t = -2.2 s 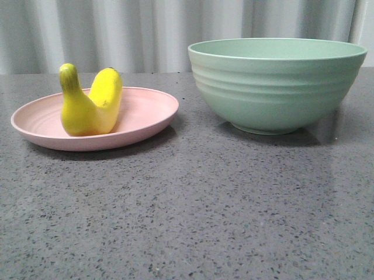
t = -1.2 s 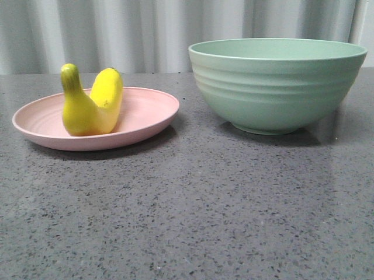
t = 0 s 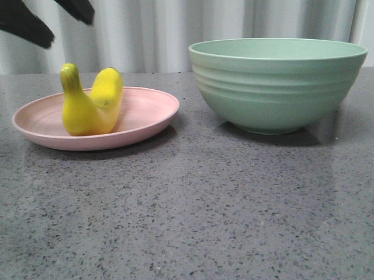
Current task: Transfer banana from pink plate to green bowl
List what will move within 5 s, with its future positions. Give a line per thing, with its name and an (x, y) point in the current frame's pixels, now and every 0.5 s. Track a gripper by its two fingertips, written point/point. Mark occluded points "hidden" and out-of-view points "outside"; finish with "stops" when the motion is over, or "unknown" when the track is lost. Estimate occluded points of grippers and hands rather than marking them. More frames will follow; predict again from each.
yellow banana: (92, 106) (92, 106) (94, 104) (97, 106) (96, 85) (98, 45) (120, 18) (146, 17) (148, 16) (150, 17) (181, 20)
left gripper: (49, 45)/(91, 23) (60, 107)/(108, 83) (62, 128)/(111, 109) (61, 129)/(103, 116) (55, 100)/(94, 95) (51, 52)/(92, 51) (70, 19)/(112, 21) (91, 17)/(136, 19) (92, 16)/(138, 17) (92, 16)/(138, 17) outside

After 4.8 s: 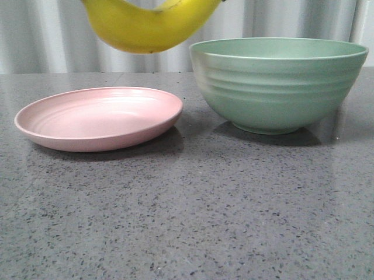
yellow banana: (152, 19) (224, 20) (269, 31) (275, 55) (279, 71) (277, 74) (276, 77) stops

